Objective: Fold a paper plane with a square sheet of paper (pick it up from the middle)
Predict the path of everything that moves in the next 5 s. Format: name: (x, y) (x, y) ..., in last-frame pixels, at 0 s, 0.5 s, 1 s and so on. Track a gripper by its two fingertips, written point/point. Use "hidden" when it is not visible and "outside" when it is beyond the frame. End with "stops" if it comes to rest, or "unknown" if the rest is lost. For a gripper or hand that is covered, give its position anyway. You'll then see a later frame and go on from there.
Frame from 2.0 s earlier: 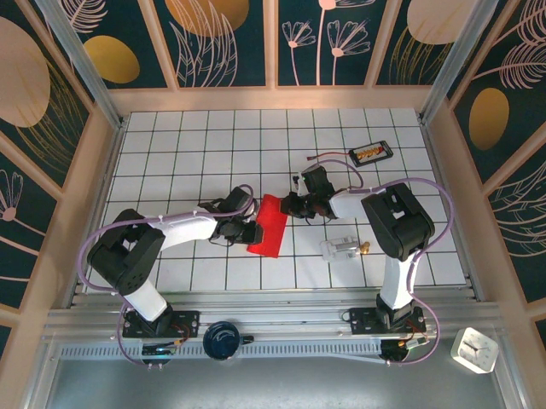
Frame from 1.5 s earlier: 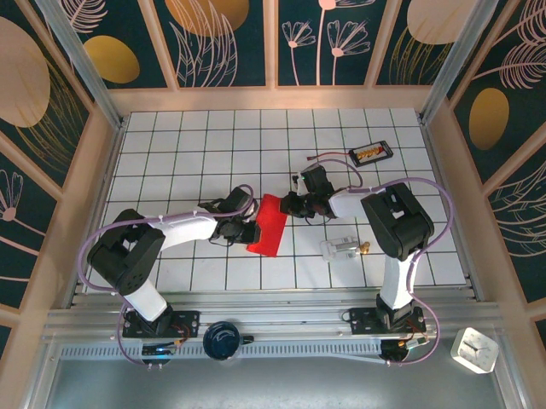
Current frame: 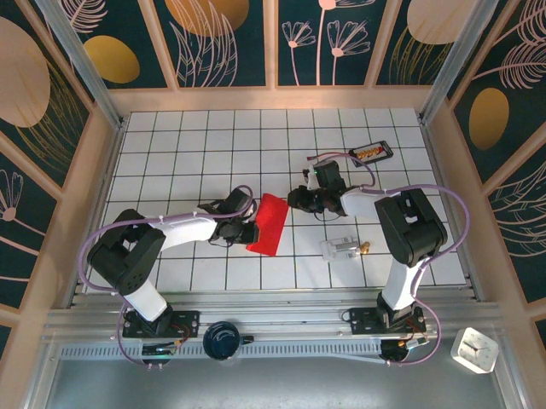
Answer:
robot's left gripper: (250, 237)/(254, 237) (250, 237)/(255, 237) (250, 237)/(254, 237) (250, 237)/(254, 237) (246, 234)/(258, 235) (262, 224)/(269, 224) (257, 231)/(262, 231) (253, 232)/(257, 232) (249, 233)/(260, 234) (258, 239)/(264, 240) (249, 241)/(254, 241)
robot's right gripper: (288, 202)/(291, 203) (280, 208)/(281, 209) (277, 216)/(278, 217) stops

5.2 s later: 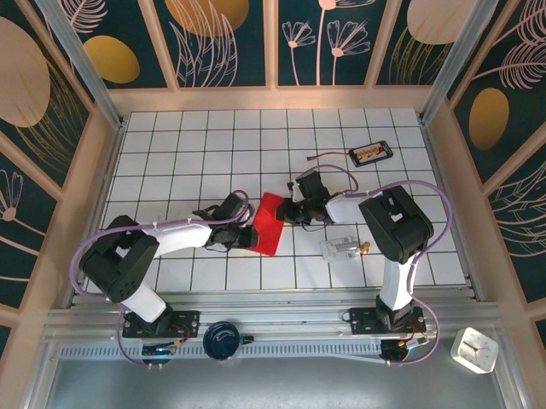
robot's left gripper: (249, 241)/(254, 241) (247, 242)/(252, 243) (252, 241)/(256, 242) (245, 229)/(257, 229) (250, 239)/(259, 239) (253, 243)/(257, 243) stops
robot's right gripper: (277, 217)/(279, 218) (278, 218)/(279, 218) (278, 218)/(279, 218) (278, 218)/(279, 218) (278, 217)/(279, 218) (277, 216)/(278, 216) (277, 216)/(278, 216) (275, 214)/(278, 215) (280, 217)/(284, 218) (273, 219)/(275, 219) (269, 233)/(271, 234)

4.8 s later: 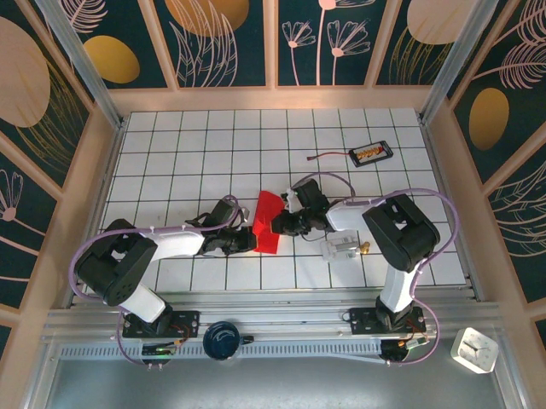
robot's left gripper: (255, 245)/(255, 244) (255, 245)/(255, 245) (255, 245)/(255, 245) (248, 245)/(255, 244) (257, 233)/(261, 233) (252, 243)/(254, 243) (247, 241)/(250, 241) (251, 246)/(252, 246) (254, 231)/(256, 230) (259, 218)/(261, 218) (257, 212)/(261, 210)

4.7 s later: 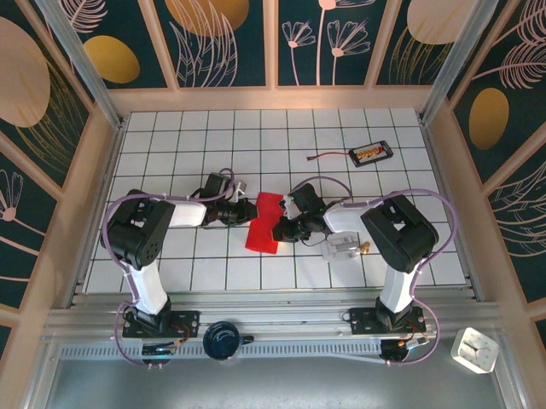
robot's left gripper: (256, 216)/(258, 215) (261, 206)/(264, 204) (256, 197)/(260, 196) (265, 195)/(269, 193) (256, 192)/(260, 191) (259, 222)/(264, 220) (243, 234)/(248, 232) (248, 243)/(253, 242) (254, 230)/(258, 229) (251, 229)/(253, 228) (250, 228)/(252, 227)

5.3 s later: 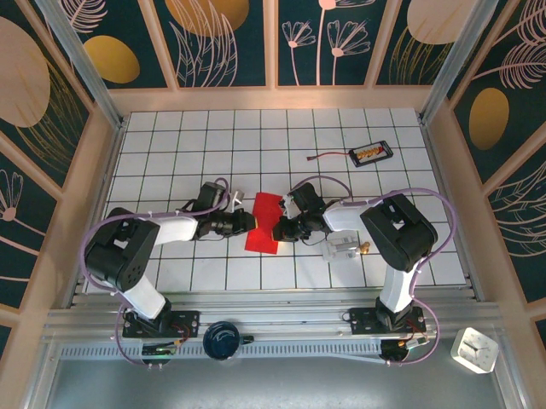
robot's right gripper: (275, 239)/(275, 240) (275, 239)/(275, 239) (271, 229)/(276, 230) (253, 204)/(254, 205) (248, 215)/(249, 216) (248, 215)/(248, 215) (247, 206)/(248, 207) (247, 198)/(248, 198) (249, 188)/(249, 188) (272, 183)/(273, 183) (274, 199)/(275, 199)

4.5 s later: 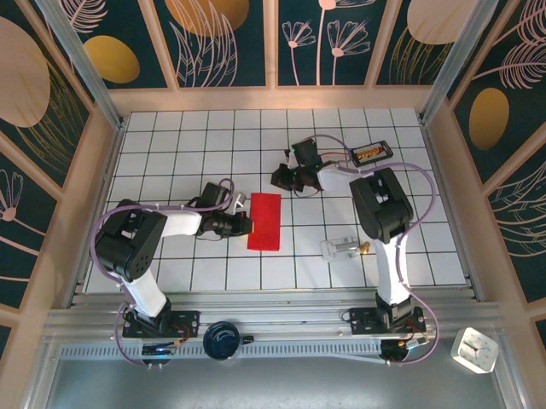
red folded paper: (264, 222) (269, 223) (274, 225) stops
robot's left gripper: (253, 231)/(253, 231) (262, 233)/(262, 233) (262, 233)/(262, 233) (264, 220)/(264, 220) (264, 220)/(264, 220) (262, 224)/(262, 224) (263, 239)/(263, 239) (263, 247)/(263, 247) (260, 257)/(260, 257) (253, 224)/(259, 222) (269, 222)/(269, 222)
robot's right gripper: (272, 182)/(273, 183) (274, 199)/(275, 199) (261, 207)/(261, 207) (261, 206)/(261, 206) (261, 206)/(261, 206) (261, 206)/(261, 206) (261, 206)/(261, 206) (261, 206)/(261, 206) (261, 206)/(261, 206) (273, 201)/(278, 203) (289, 228)/(303, 230)

